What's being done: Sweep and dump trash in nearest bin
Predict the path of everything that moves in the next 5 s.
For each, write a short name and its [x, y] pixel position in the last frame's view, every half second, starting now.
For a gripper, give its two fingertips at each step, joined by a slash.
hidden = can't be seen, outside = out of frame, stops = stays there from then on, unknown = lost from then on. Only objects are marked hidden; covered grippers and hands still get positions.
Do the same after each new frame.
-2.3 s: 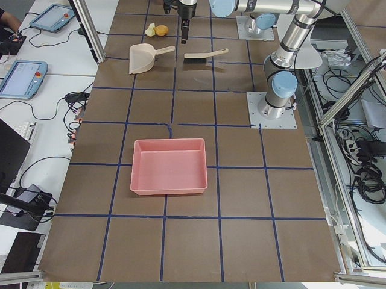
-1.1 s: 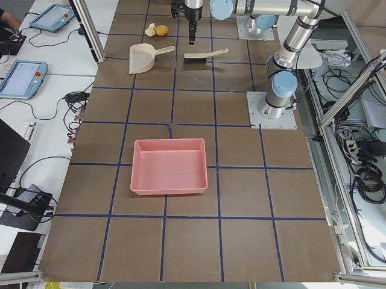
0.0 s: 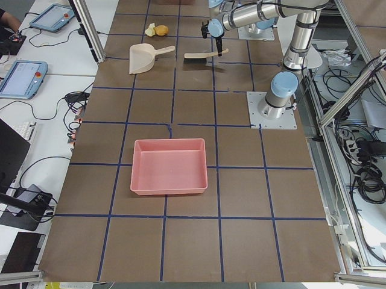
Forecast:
beige hand brush with black bristles: [202, 57] [202, 57] [202, 57] [202, 56] [201, 55] [200, 52] [197, 49] [176, 36] [171, 33] stops
robot's left gripper: [220, 55]/[219, 46] [222, 58]/[221, 50] [221, 57]/[221, 51] [221, 56]/[221, 51] [221, 55]/[221, 52] [220, 52]/[220, 49] [217, 46]/[216, 43] [202, 35]/[201, 31] [195, 35]/[195, 31] stops
robot's right gripper: outside outside outside outside outside outside outside outside [167, 17]/[166, 8] [167, 36]/[167, 28] [167, 48]/[167, 39]

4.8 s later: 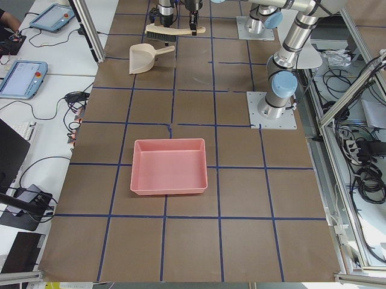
beige dustpan: [145, 57] [145, 57] [145, 57] [145, 57] [145, 56] [144, 52] [142, 33] [145, 18] [149, 9] [155, 10] [162, 11]
robot's right gripper: [167, 45]/[167, 37] [167, 52]/[167, 44] [170, 55]/[170, 47] [170, 54]/[170, 49] [170, 52]/[170, 49] [168, 42]/[168, 40] [167, 19]/[166, 16] outside outside outside outside

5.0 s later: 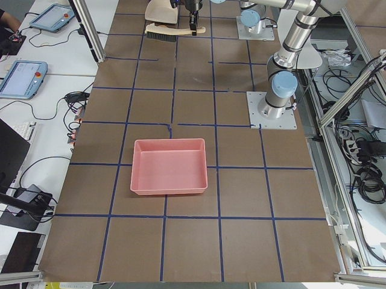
beige hand brush with black bristles: [169, 33] [169, 33] [169, 34] [169, 34] [164, 33] [159, 32] [159, 32] [163, 33] [166, 32] [169, 30] [170, 23]
orange bread-like lump: [161, 30] [161, 30] [161, 30] [161, 30] [161, 30] [161, 30] [161, 30] [161, 30] [161, 30] [160, 29] [157, 22]
robot's left gripper: [195, 36]/[195, 32] [195, 36]/[196, 33] [195, 37]/[196, 33] [193, 32]/[193, 29] [188, 27]/[187, 24] [179, 23]/[177, 20] [178, 25]/[176, 23] [182, 27]/[181, 24] [187, 27]/[186, 24] [186, 25]/[185, 22] [184, 23]/[183, 20]

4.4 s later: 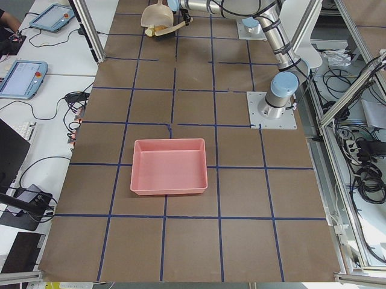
beige hand brush with black bristles: [169, 31] [170, 24] [171, 18] [167, 15] [157, 16] [150, 25] [144, 35] [155, 26] [166, 18] [168, 16] [168, 16]
orange bread-like lump: [160, 30] [157, 24] [154, 17] [152, 13] stops
small yellow piece: [151, 27] [151, 27] [150, 26] [150, 26] [150, 26] [150, 26] [150, 26] [153, 22] [157, 19] stops
robot's left gripper: [187, 25]/[185, 22] [184, 24]/[183, 21] [187, 20]/[187, 17] [191, 17]/[192, 15] [181, 18]/[182, 16] [164, 29]/[164, 26] [165, 36]/[165, 34] [173, 31]/[174, 28] [184, 21]/[185, 18] stops

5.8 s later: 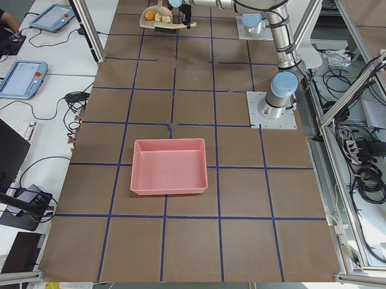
beige hand brush with black bristles: [171, 27] [182, 40] [194, 52] [197, 57] stops
beige dustpan: [156, 16] [155, 9] [154, 3] hidden hidden hidden hidden hidden hidden hidden hidden
pale yellow chunk: [166, 19] [165, 12] [163, 4] hidden hidden hidden hidden hidden hidden hidden hidden
robot's left gripper: [189, 28]/[190, 25] [201, 43]/[201, 40] [214, 55]/[214, 52] [217, 57]/[217, 54] [217, 58]/[217, 55] [215, 56]/[215, 53] stops

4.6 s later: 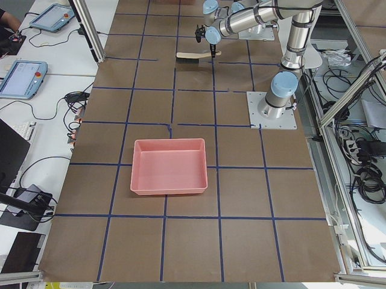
beige dustpan: hidden hidden hidden hidden hidden hidden hidden hidden hidden [140, 31] [140, 43]
robot's left gripper: [214, 57]/[213, 54] [214, 58]/[213, 54] [213, 58]/[213, 54] [213, 59]/[213, 52] [204, 54]/[204, 45] [192, 48]/[192, 38] [188, 48]/[190, 37] [187, 42]/[188, 31] [180, 41]/[183, 30] [180, 41]/[185, 30] [182, 43]/[186, 32]
robot's right gripper: outside outside outside outside outside outside outside outside [163, 5]/[161, 2] [165, 21]/[164, 18] [166, 38]/[165, 34]

